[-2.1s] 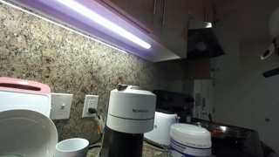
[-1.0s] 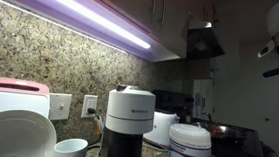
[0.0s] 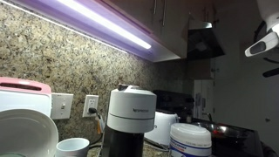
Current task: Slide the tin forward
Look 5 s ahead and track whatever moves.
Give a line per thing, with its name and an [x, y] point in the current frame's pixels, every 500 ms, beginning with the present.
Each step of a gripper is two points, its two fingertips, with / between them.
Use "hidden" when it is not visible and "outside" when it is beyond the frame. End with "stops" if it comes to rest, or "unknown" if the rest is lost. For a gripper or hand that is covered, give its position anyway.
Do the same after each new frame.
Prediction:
white disinfecting wipes canister: [190, 148] [190, 148] [190, 148] [190, 148] [190, 148] [190, 148] [188, 147] [185, 146] [180, 145] [173, 144] [165, 143]
gripper: outside outside outside outside outside outside outside outside outside outside [188, 152]/outside

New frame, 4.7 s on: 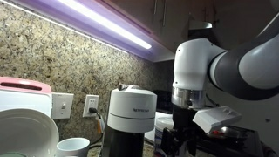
white disinfecting wipes canister: [168, 143] [162, 142] [158, 142] [155, 141] [155, 141] [156, 141] [156, 141] [156, 141] [156, 141] [148, 141] [145, 140]
gripper: [190, 155]/outside [184, 151]/outside [170, 134]/[151, 135] [168, 130]/[150, 131] [170, 130]/[151, 131] [168, 136]/[149, 135] [168, 136]/[150, 135] [179, 146]/[160, 146] [173, 135]/[156, 133] [161, 135]/[144, 134] [159, 134]/[143, 135]

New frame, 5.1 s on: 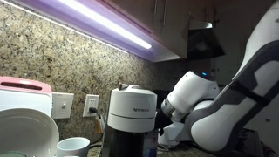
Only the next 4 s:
gripper: [159, 134]/[143, 134] [157, 132]/[141, 131] [152, 126]/[137, 126] [147, 118]/[132, 117] [145, 117]/[130, 116] [147, 123]/[132, 124] [156, 132]/[140, 138] [173, 128]/[159, 135] [191, 133]/[177, 140]

